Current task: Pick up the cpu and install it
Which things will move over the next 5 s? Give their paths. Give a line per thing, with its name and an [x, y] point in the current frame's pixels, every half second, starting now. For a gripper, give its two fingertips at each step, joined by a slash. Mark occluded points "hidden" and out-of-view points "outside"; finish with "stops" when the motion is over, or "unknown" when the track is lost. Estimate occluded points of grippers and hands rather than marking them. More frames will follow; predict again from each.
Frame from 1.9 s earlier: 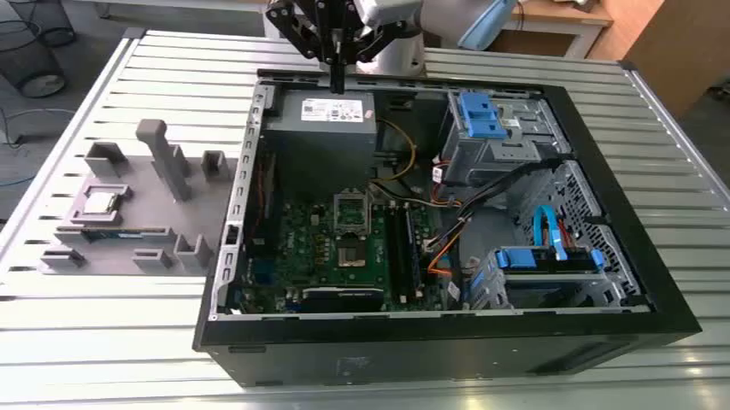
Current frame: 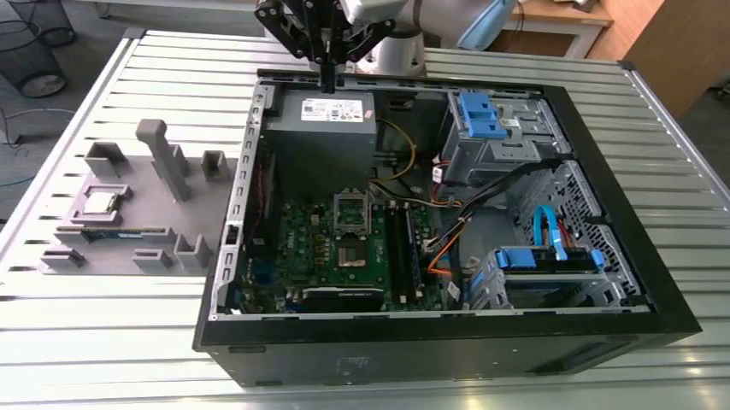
gripper: [331, 93]/[331, 93] [325, 93]/[324, 93] [319, 93]/[318, 93] [314, 93]/[313, 93] [309, 93]/[309, 93] [305, 93]/[304, 93] [300, 93]/[299, 93] [295, 93]/[295, 93] [291, 93]/[290, 93] [285, 93]/[284, 93] [279, 93]/[279, 92]

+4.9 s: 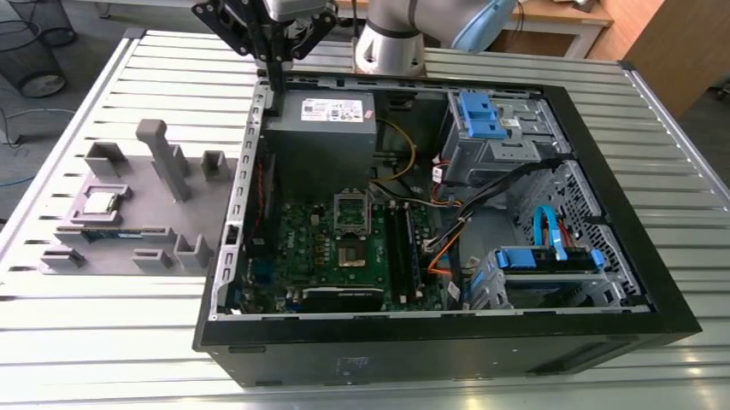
gripper: [280, 93]/[280, 92] [275, 92]/[275, 92] [271, 92]/[270, 92] [267, 92]/[266, 92] [262, 92]/[262, 92] [258, 92]/[257, 92] [254, 92]/[253, 92] [251, 92]/[251, 92] stops

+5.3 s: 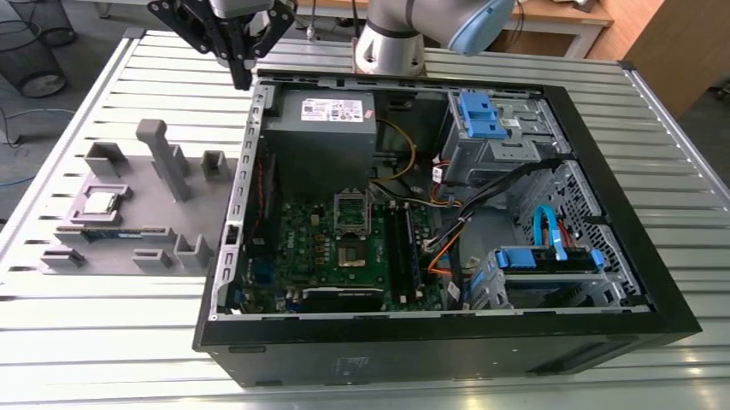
gripper: [246, 92]/[246, 92] [245, 92]/[245, 92] [245, 92]/[244, 92] [243, 92]/[243, 92] [239, 92]/[238, 92] [233, 92]/[232, 92] [228, 92]/[228, 92] [224, 92]/[224, 92] [220, 93]/[220, 92] [217, 93]/[216, 93] [212, 93]/[212, 93]

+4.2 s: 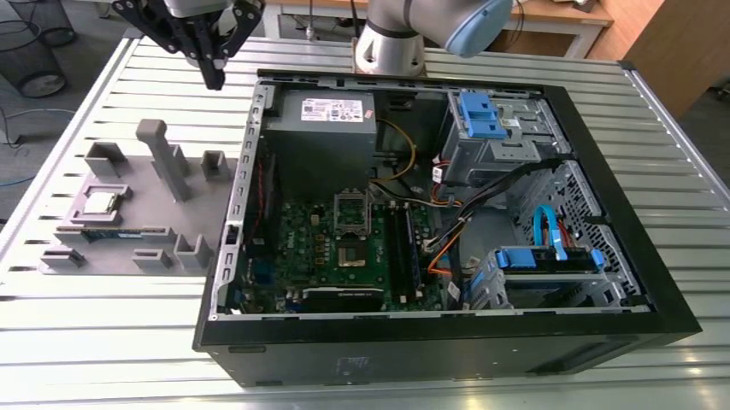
gripper: [219, 93]/[218, 93] [215, 93]/[214, 93] [211, 93]/[210, 93] [207, 93]/[206, 93] [202, 93]/[202, 93] [198, 94]/[197, 94] [193, 94]/[192, 94] [188, 94]/[187, 94] [182, 95]/[182, 95] [175, 95]/[174, 95] [166, 97]/[166, 97]

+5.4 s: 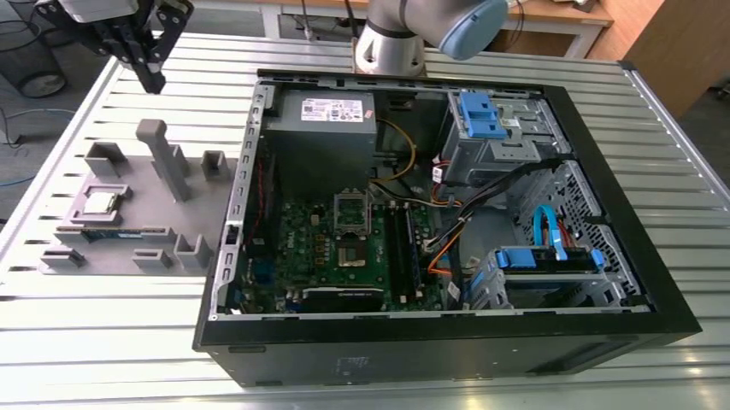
gripper: [159, 98]/[159, 98] [151, 99]/[151, 99] [145, 101]/[144, 101] [139, 104]/[139, 104] [133, 106]/[133, 106] [127, 108]/[127, 108] [122, 110]/[122, 110] [118, 112]/[117, 112] [112, 114]/[112, 114] [107, 116]/[106, 116] [104, 117]/[104, 117]

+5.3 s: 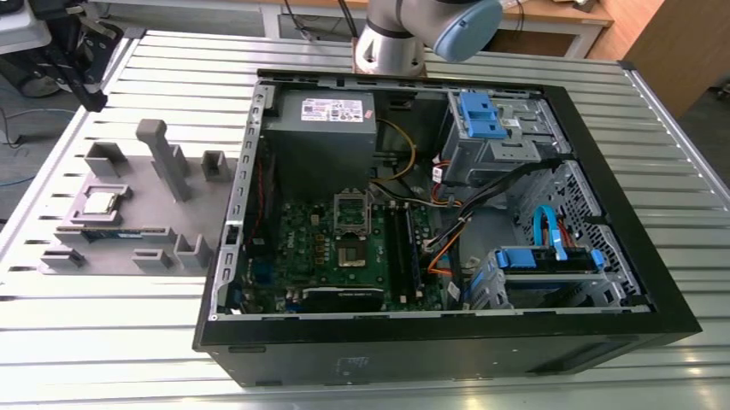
gripper: [103, 117]/[103, 117] [104, 118]/[103, 118] [104, 118]/[103, 118] [104, 119]/[103, 119] [101, 120]/[101, 120] [99, 122]/[99, 122] [98, 124]/[97, 124] [96, 125]/[96, 125] [95, 125]/[94, 125] stops

